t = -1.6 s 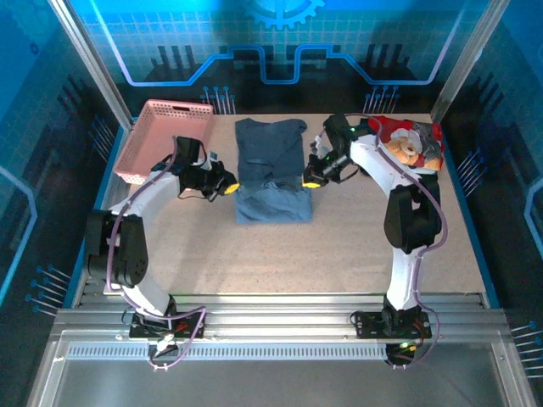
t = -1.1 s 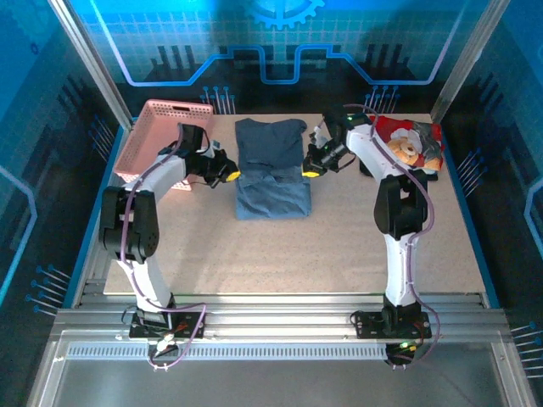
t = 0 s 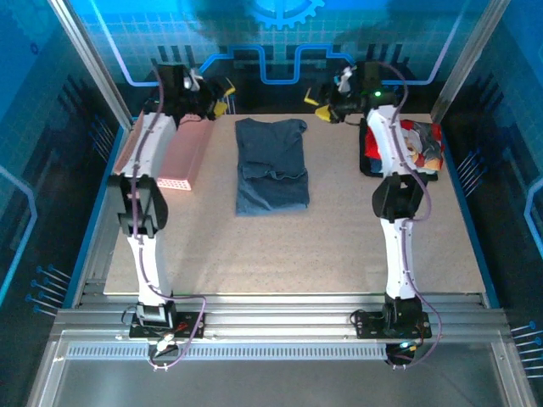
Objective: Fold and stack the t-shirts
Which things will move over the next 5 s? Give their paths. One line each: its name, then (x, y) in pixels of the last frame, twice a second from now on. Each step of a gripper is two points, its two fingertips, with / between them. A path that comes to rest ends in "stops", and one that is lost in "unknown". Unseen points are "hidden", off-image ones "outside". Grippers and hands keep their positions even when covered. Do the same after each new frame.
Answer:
blue t-shirt: (271, 167) (271, 167) (271, 167) (271, 167) (271, 167) (272, 168) (272, 169) (273, 169) (274, 171) (275, 173) (274, 191)
robot's left gripper: (226, 106)/(233, 90) (245, 170)/(245, 169) (261, 181)/(261, 181) (254, 131)/(258, 126) (246, 164)/(255, 154) (238, 216)/(248, 206) (235, 213)/(244, 202) (235, 221)/(244, 211) (239, 219)/(240, 217) (239, 215)/(239, 215) (229, 249)/(229, 249)
robot's right gripper: (304, 100)/(314, 113) (300, 181)/(300, 181) (284, 183)/(285, 183) (284, 131)/(291, 137) (285, 190)/(292, 194) (295, 206)/(302, 211) (296, 203)/(309, 210) (297, 210)/(310, 217) (305, 216)/(308, 218) (306, 219)/(307, 219) (310, 254)/(311, 254)

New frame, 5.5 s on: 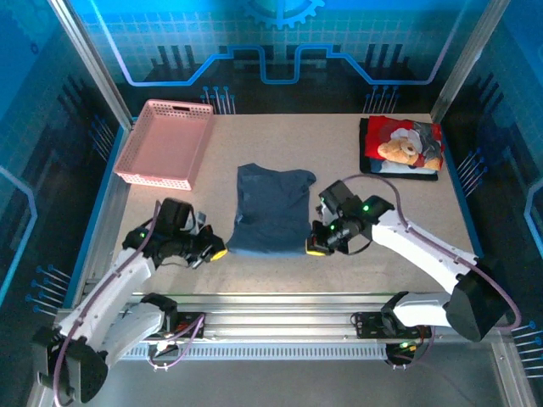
blue t-shirt: (272, 212) (270, 199) (269, 194) (269, 189) (269, 186) (269, 186) (269, 185) (270, 184) (297, 170) (327, 151) (349, 131)
robot's left gripper: (226, 250)/(226, 250) (227, 190)/(228, 190) (231, 169)/(231, 169) (238, 160)/(238, 159) (233, 138)/(246, 117) (212, 146)/(230, 132) (201, 179)/(222, 169) (195, 190)/(217, 181) (194, 193)/(217, 184) (201, 188)/(220, 178) (201, 195)/(221, 184)
robot's right gripper: (309, 251)/(310, 251) (307, 198)/(307, 199) (309, 180)/(310, 180) (311, 175)/(311, 175) (315, 150)/(327, 158) (307, 163)/(330, 171) (288, 182)/(312, 187) (289, 180)/(305, 182) (300, 175)/(302, 175) (338, 130)/(340, 129) (361, 113)/(363, 112)

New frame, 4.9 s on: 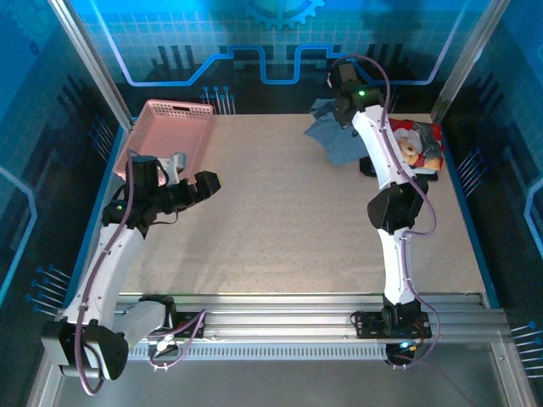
blue t-shirt: (344, 133) (369, 125) (389, 122) (398, 128) (402, 136) (405, 141) stops
robot's left gripper: (201, 193)/(221, 182) (201, 197)/(221, 186) (201, 197)/(221, 186) (199, 202)/(220, 191) (196, 202)/(218, 190) (193, 203)/(216, 190) (195, 193)/(218, 181) (187, 199)/(210, 187) (174, 193)/(201, 188) stops
robot's right gripper: (356, 114)/(358, 113) (383, 106)/(385, 106) (402, 106)/(404, 106) (414, 121)/(417, 121) (427, 132)/(429, 132) (415, 125)/(436, 131) (433, 143)/(457, 163) (386, 196)/(411, 211) (362, 209)/(391, 211) (353, 196)/(381, 194) (351, 191)/(379, 187)

